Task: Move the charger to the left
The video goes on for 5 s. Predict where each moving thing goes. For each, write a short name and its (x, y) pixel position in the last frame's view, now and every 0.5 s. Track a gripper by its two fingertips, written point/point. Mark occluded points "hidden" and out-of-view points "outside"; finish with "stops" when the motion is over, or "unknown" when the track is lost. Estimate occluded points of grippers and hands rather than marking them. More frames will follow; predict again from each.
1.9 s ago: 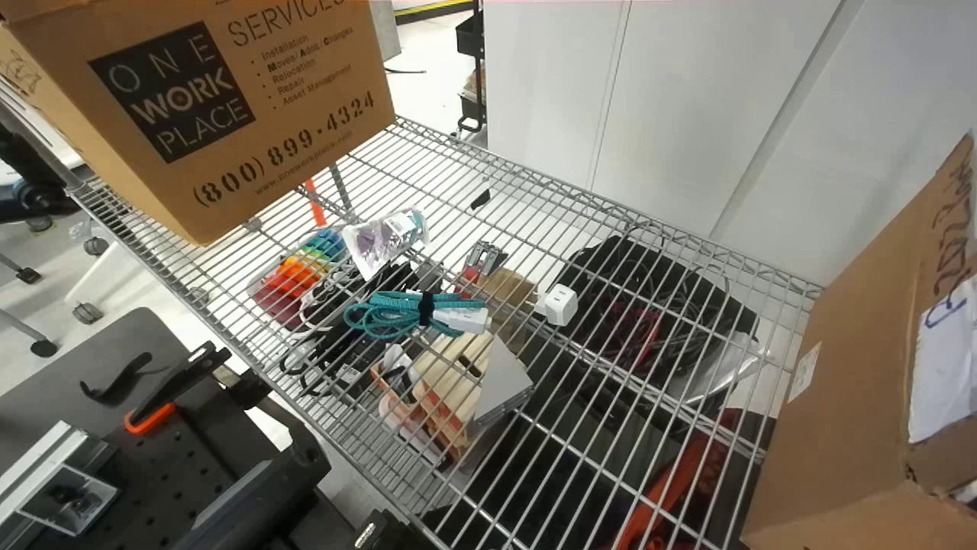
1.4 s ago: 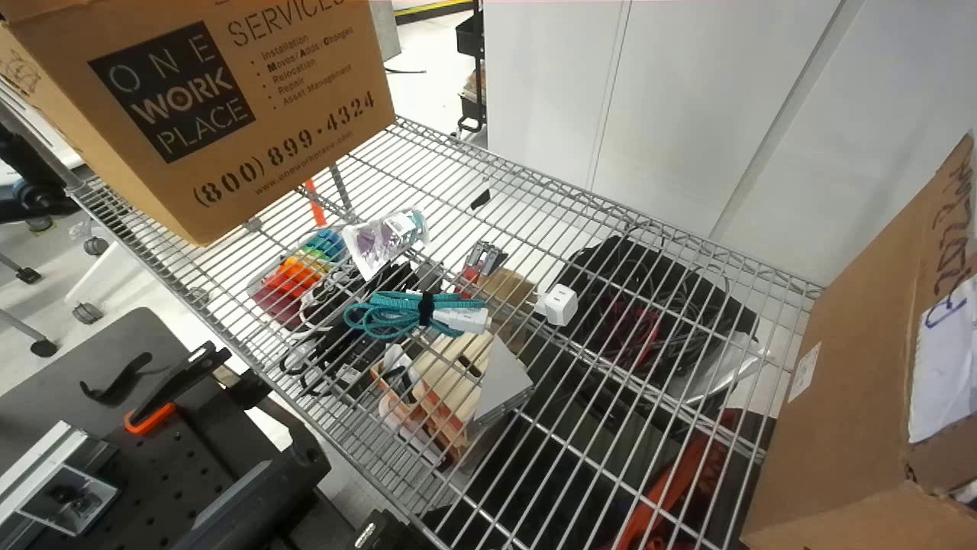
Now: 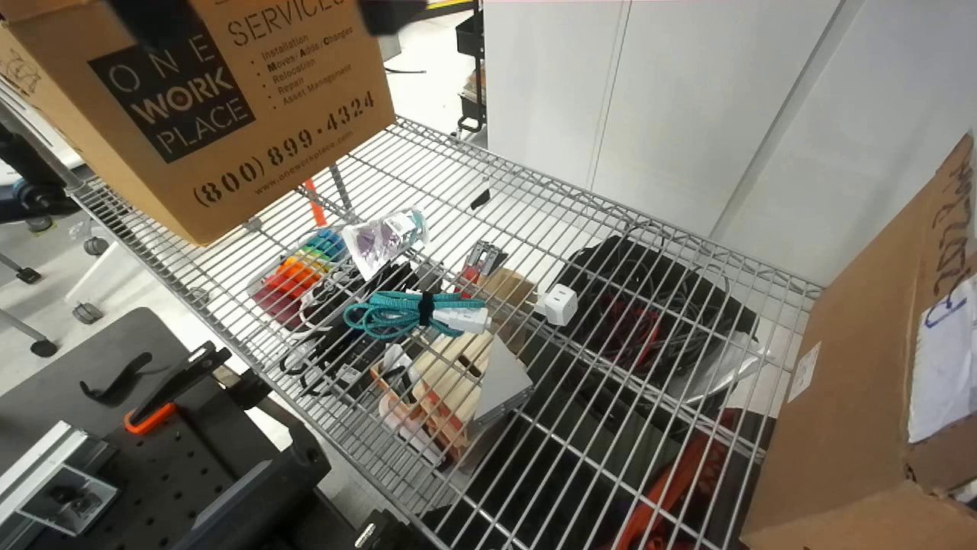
gripper: (408, 23)/(194, 43) (452, 64)/(310, 65) (461, 32)/(330, 41) (461, 33)/(330, 42) (459, 63)/(342, 62) (418, 122)/(329, 96) (404, 138)/(323, 106) (401, 150)/(323, 115) (363, 199)/(314, 147) (358, 252)/(339, 194) (371, 285)/(363, 225)

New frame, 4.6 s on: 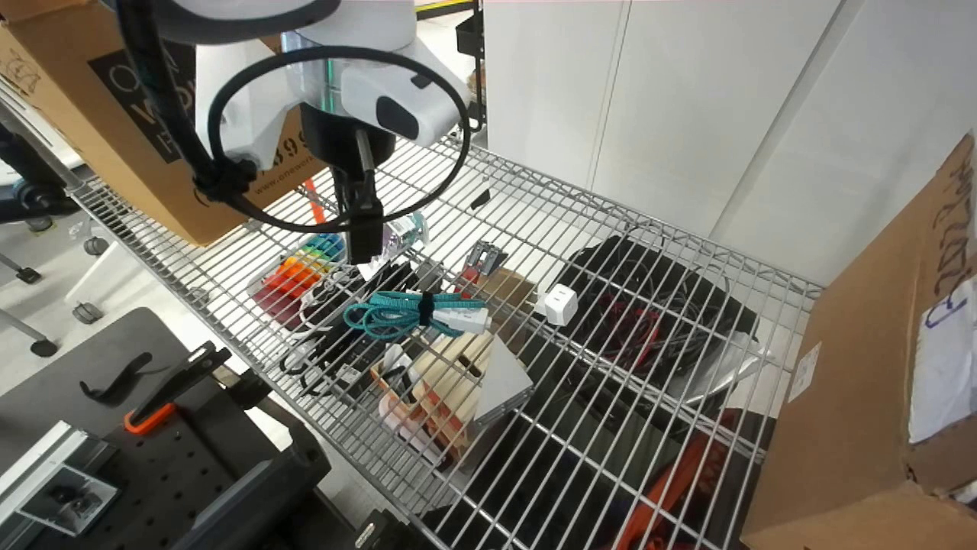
coiled teal charger cable with white plug: (415, 315) (415, 315) (415, 315) (415, 315) (416, 315) (417, 314) (422, 301) (422, 269) (428, 227) (434, 203) (386, 205)
gripper: (360, 258)/(344, 199) (373, 293)/(368, 234) (385, 324)/(387, 261) (411, 343)/(412, 279) (434, 329)/(426, 269) (424, 330)/(418, 275) (421, 315)/(418, 291) (421, 286)/(418, 271) (420, 242)/(413, 229) (442, 228)/(431, 216) (394, 228)/(384, 217)

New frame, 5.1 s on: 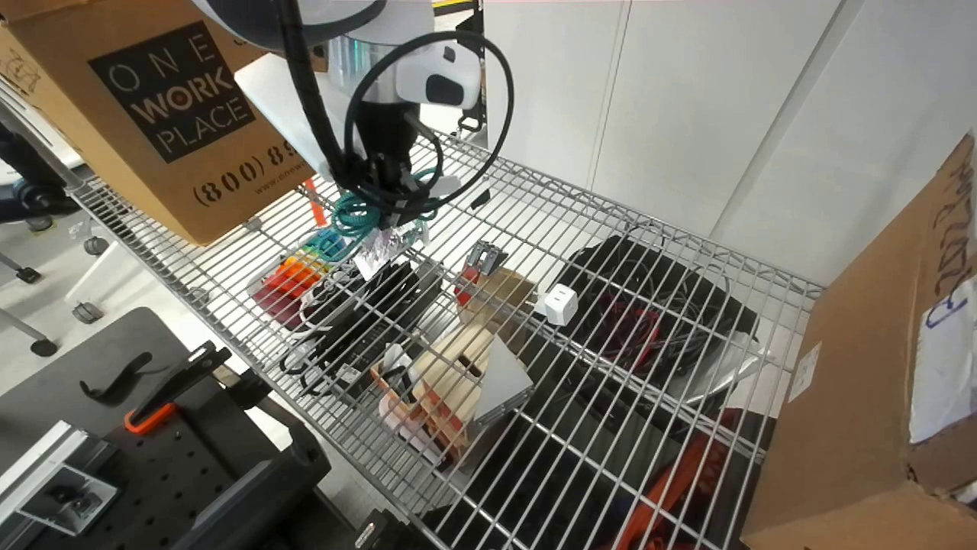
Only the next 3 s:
coiled teal charger cable with white plug: (379, 206) (321, 219) (316, 227) (314, 245) (313, 257) stops
gripper: (386, 228)/(376, 218) (331, 234)/(321, 225) (323, 249)/(312, 240) (330, 246)/(306, 227) (341, 228)/(299, 195) (348, 192)/(306, 156) (358, 207)/(322, 164)

